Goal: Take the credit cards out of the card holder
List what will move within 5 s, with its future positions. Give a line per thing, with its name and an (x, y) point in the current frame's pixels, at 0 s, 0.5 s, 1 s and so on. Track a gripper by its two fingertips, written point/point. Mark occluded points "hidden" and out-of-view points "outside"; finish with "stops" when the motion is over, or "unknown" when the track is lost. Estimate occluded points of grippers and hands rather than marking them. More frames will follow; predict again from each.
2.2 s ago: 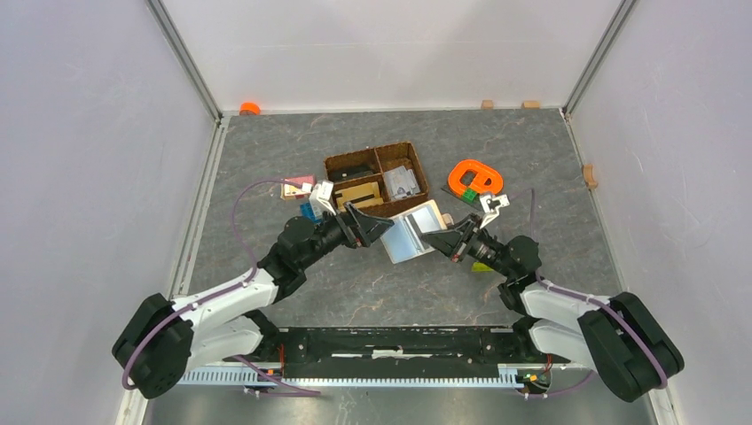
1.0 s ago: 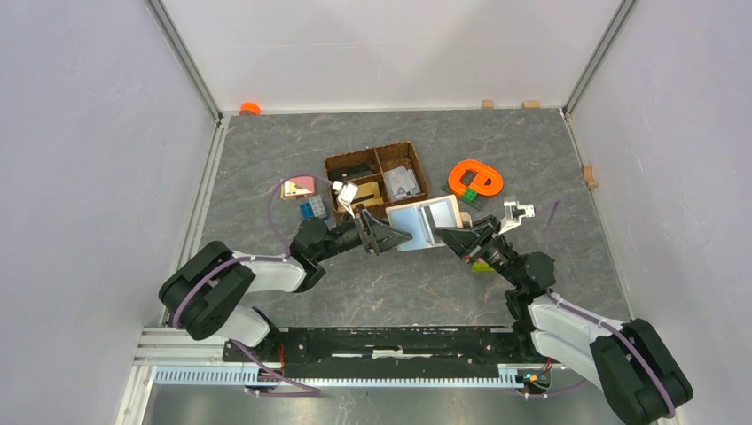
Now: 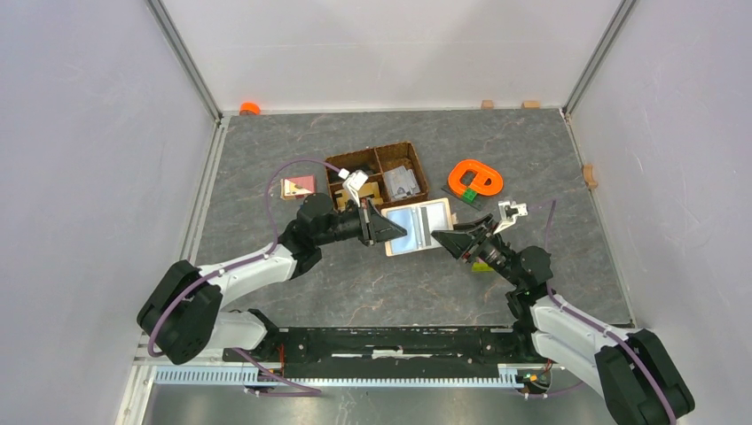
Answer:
silver credit card with black stripe: (430, 225) (429, 227) (428, 229) (427, 228) (425, 228) (425, 228) (423, 228) (421, 230) stops
robot's left gripper: (406, 232)/(406, 232) (405, 233)/(405, 233) (385, 220)/(394, 221) (391, 226)/(395, 230) (412, 236)/(414, 239) (417, 237)/(419, 240) (418, 238)/(419, 239) (416, 238)/(416, 238) (415, 237)/(415, 237) stops

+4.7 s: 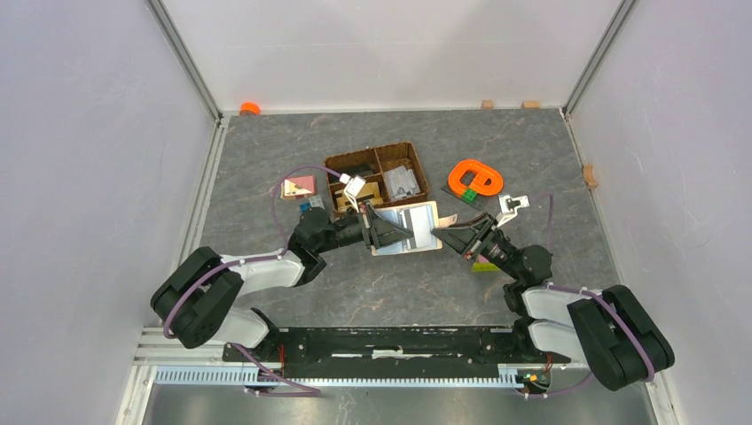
tan card holder with blue sleeves: (405, 228) (407, 231) (407, 231) (407, 231) (408, 229) (411, 229) (421, 225) (448, 212) (472, 208) stops
silver credit card with black stripe: (415, 228) (416, 230) (417, 230) (417, 230) (416, 229) (416, 229) (413, 226) (404, 218) (405, 188) (405, 180) (403, 182)
robot's left gripper: (412, 232)/(412, 232) (414, 235)/(414, 235) (415, 236)/(415, 236) (415, 237)/(416, 237) (413, 234)/(413, 234) (412, 233)/(412, 233) (409, 231)/(409, 231) (397, 226)/(397, 226) (400, 191)/(400, 191) (397, 175)/(397, 175) (387, 177)/(397, 172)
robot's right gripper: (433, 228)/(434, 227) (430, 231)/(430, 230) (427, 231)/(427, 231) (426, 232)/(426, 231) (428, 230)/(428, 229) (430, 229)/(431, 228) (439, 227)/(439, 227) (464, 214)/(464, 214) (489, 212)/(490, 212) (488, 216)/(489, 216) (485, 218)/(486, 218)

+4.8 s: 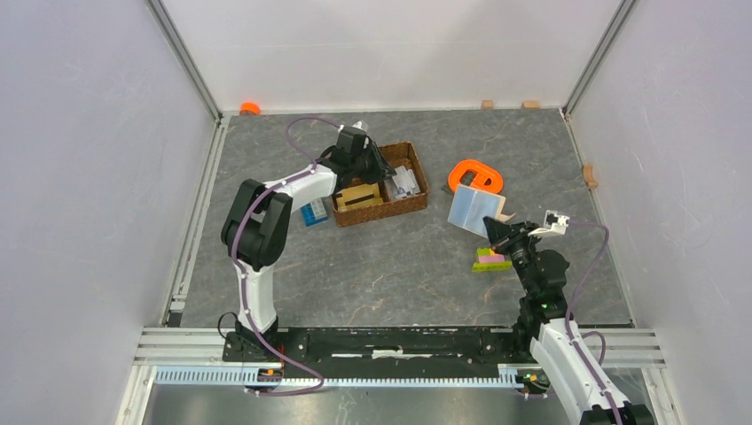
tan card holder with blue sleeves: (476, 210) (469, 213) (461, 216) (454, 218) (447, 221) (439, 224) (432, 227) (425, 229) (417, 232) (410, 235) (403, 237)
robot's left gripper: (392, 175)/(395, 174) (389, 188)/(412, 183) (374, 227)/(395, 230) (373, 217)/(390, 224) (389, 226)/(403, 234) (396, 227)/(408, 236) (403, 230)/(403, 230) (397, 227)/(397, 227) (397, 227)/(397, 227) (395, 227)/(406, 233) (387, 227)/(405, 231)
robot's right gripper: (487, 217)/(488, 217) (479, 218)/(480, 218) (460, 220)/(461, 219) (459, 219)/(459, 218) (459, 220)/(459, 219) (443, 229)/(443, 229) (438, 231)/(439, 228) (439, 225)/(440, 225) (425, 230)/(426, 229) (412, 235)/(412, 235) (410, 238)/(410, 237)

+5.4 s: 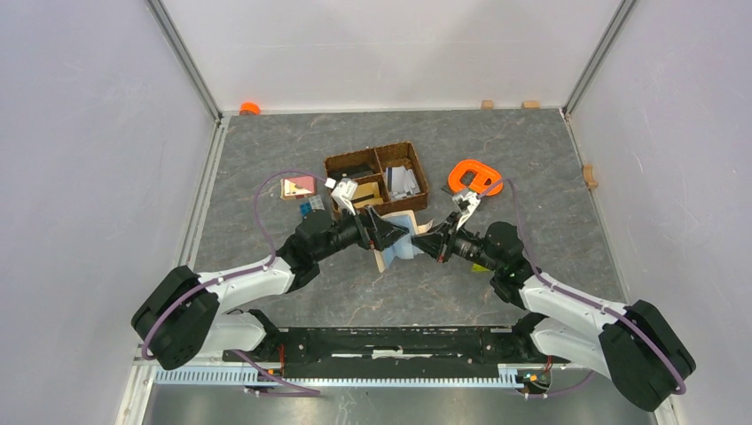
robot's left gripper: (390, 223)/(407, 228) (392, 225)/(407, 229) (397, 226)/(402, 227) (397, 225)/(401, 226) (398, 225)/(401, 227) (386, 219)/(400, 222) (362, 220)/(383, 221) (374, 225)/(392, 228) (388, 223)/(401, 231) (397, 226)/(399, 227) (397, 227)/(397, 227)
robot's right gripper: (410, 238)/(410, 237) (406, 242)/(406, 242) (407, 240)/(409, 238) (409, 237)/(410, 237) (406, 237)/(406, 237) (416, 232)/(416, 232) (431, 224)/(431, 224) (424, 230)/(424, 230) stops

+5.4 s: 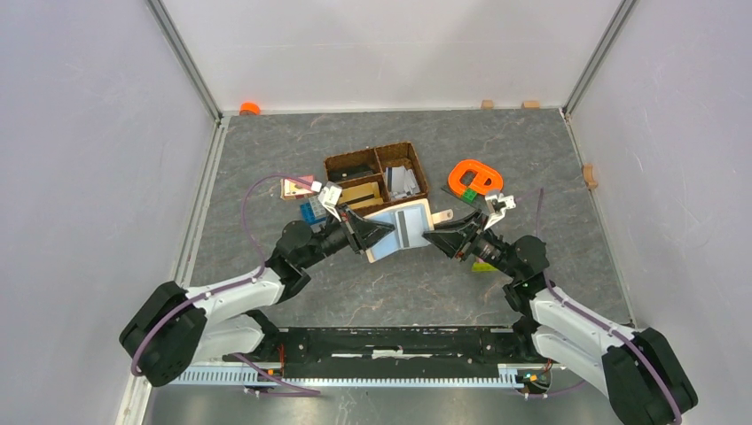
robot's right gripper: (425, 231)/(428, 227) (427, 229)/(428, 228) (417, 233)/(419, 231) (410, 241)/(411, 238) (408, 240)/(408, 239) (406, 242)/(407, 241) (406, 242)/(410, 237) (407, 243)/(416, 233) (406, 244)/(416, 233) (408, 242)/(415, 236) (410, 240)/(421, 233)

